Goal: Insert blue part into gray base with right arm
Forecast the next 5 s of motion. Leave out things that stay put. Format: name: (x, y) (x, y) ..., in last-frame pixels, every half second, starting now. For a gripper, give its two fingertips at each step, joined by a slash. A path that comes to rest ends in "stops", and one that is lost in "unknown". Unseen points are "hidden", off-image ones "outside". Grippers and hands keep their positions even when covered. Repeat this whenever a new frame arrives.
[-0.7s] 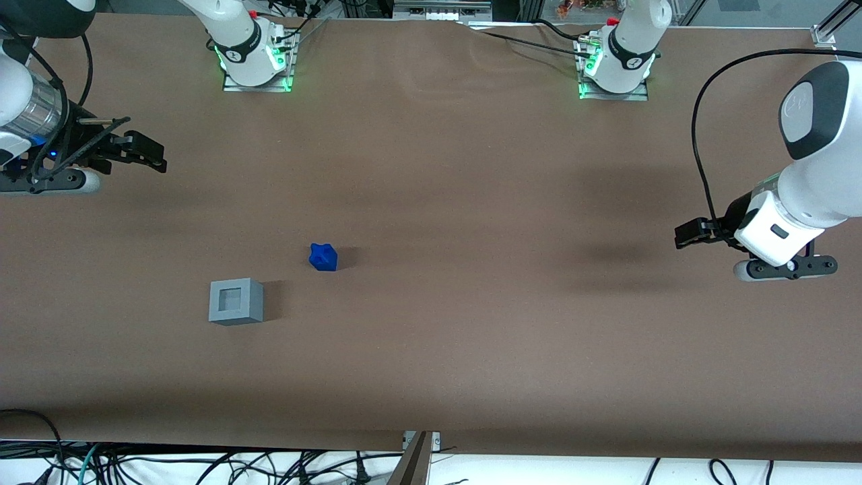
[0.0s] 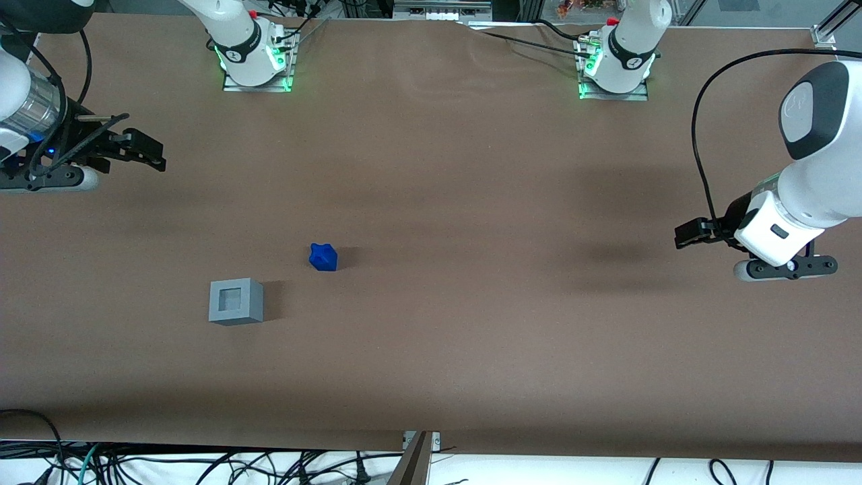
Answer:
gripper: (111, 169)/(162, 167) (111, 169)/(162, 167) (111, 169)/(162, 167) (111, 169)/(162, 167) (111, 169)/(162, 167) (113, 170)/(164, 168) (154, 190)/(201, 190) (248, 227)/(289, 232) (298, 246)/(334, 252) (303, 243)/(338, 247) (306, 248)/(340, 251)

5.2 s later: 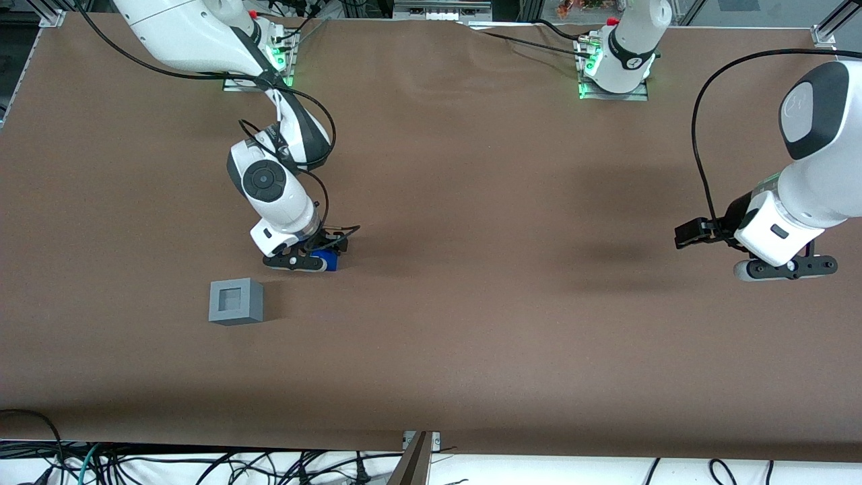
blue part: (323, 257) (323, 257) (317, 260) (291, 270) (224, 283) (218, 293) stops
gripper: (307, 250)/(339, 253) (307, 254)/(333, 255) (311, 256)/(329, 257) (280, 266)/(301, 266) (199, 285)/(221, 282) (203, 294)/(225, 291) (208, 297)/(229, 294) (208, 297)/(229, 294) (209, 297)/(229, 294) (209, 299)/(230, 295) (191, 305)/(231, 298)

